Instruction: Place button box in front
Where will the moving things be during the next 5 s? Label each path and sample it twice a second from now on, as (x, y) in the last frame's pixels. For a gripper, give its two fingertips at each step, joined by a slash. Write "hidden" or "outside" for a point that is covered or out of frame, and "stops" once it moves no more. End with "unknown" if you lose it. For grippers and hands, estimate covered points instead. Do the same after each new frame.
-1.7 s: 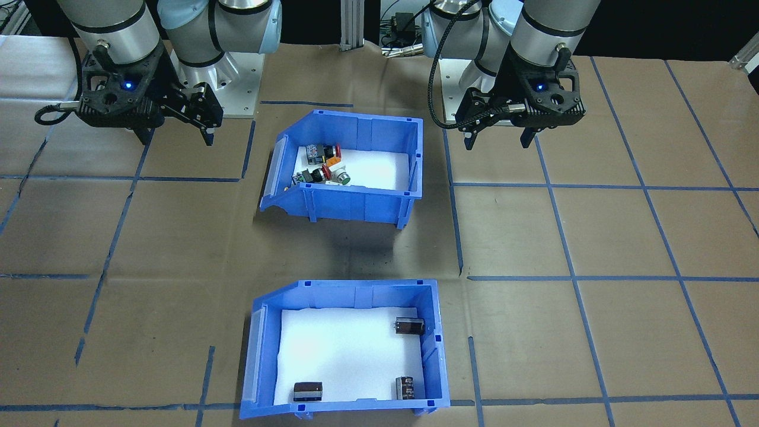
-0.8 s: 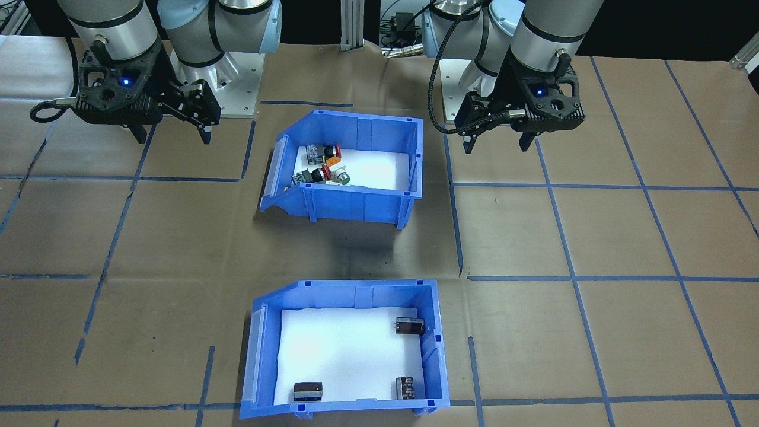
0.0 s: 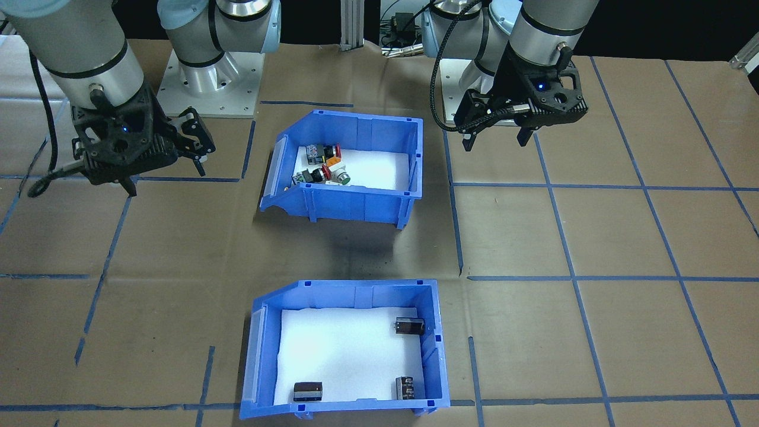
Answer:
blue bin with push buttons: (345, 168) (345, 168) (345, 168) (345, 168) (345, 168) (345, 168) (345, 168) (373, 189) (406, 214) (419, 245) (391, 288)
blue bin with black capacitors: (346, 348) (346, 348) (346, 348) (346, 348) (346, 348) (346, 348) (338, 352) (261, 353) (171, 354) (108, 339) (105, 291)
left gripper: (132, 196)/(202, 176) (214, 237)/(259, 228) (297, 278)/(317, 281) (363, 311)/(363, 324) (366, 311)/(366, 324) (369, 312)/(369, 325) (368, 313)/(368, 321) (283, 310)/(282, 317) (182, 307)/(181, 314) (112, 289)/(110, 296) (106, 241)/(104, 248)
right gripper: (467, 151)/(522, 146) (440, 135)/(476, 127) (412, 119)/(431, 109) (388, 109)/(393, 96) (379, 121)/(383, 108) (370, 132)/(373, 120) (368, 131)/(369, 124) (390, 149)/(391, 144) (417, 172)/(418, 166) (429, 202)/(430, 196) (410, 246)/(411, 240)

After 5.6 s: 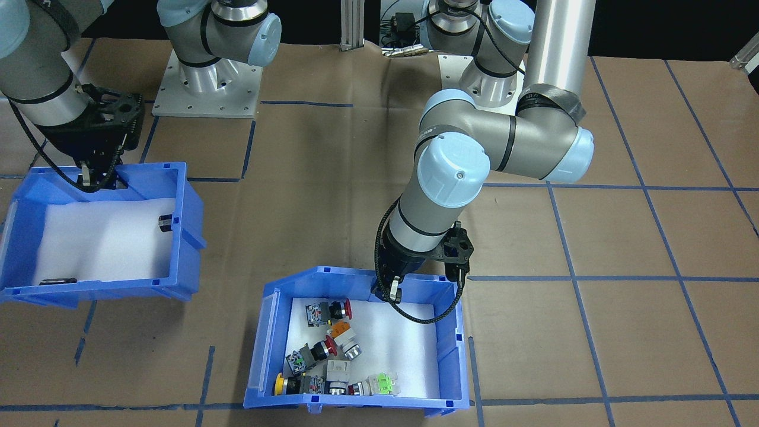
blue bin with black capacitors: (102, 234) (110, 218) (134, 196) (170, 181) (209, 173) (250, 173) (275, 178) (293, 186) (308, 192) stops
left gripper: (100, 184)/(97, 190) (113, 167)/(111, 173) (139, 147)/(137, 152) (179, 134)/(178, 139) (224, 127)/(223, 132) (268, 129)/(268, 134) (295, 135)/(295, 140) (315, 144)/(315, 149) (328, 150)/(328, 156) (311, 145)/(311, 154) (285, 143)/(291, 153)
right gripper: (387, 300)/(388, 293) (388, 311)/(389, 304) (398, 308)/(399, 296) (432, 267)/(441, 254) (463, 219)/(488, 212) (473, 182)/(529, 184) (485, 172)/(552, 178) (497, 175)/(566, 183) (508, 178)/(578, 186) (511, 178)/(582, 186) (513, 178)/(584, 185)

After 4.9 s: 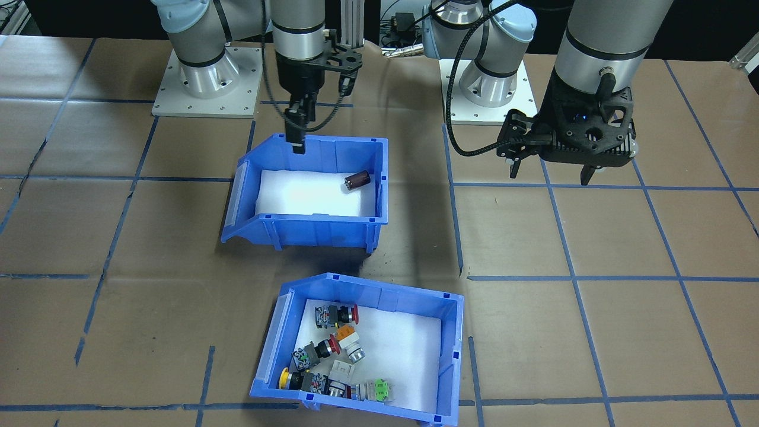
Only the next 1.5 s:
left gripper: (298, 141)/(298, 153) (236, 150)/(262, 153) (173, 158)/(227, 153) (141, 163)/(209, 153)

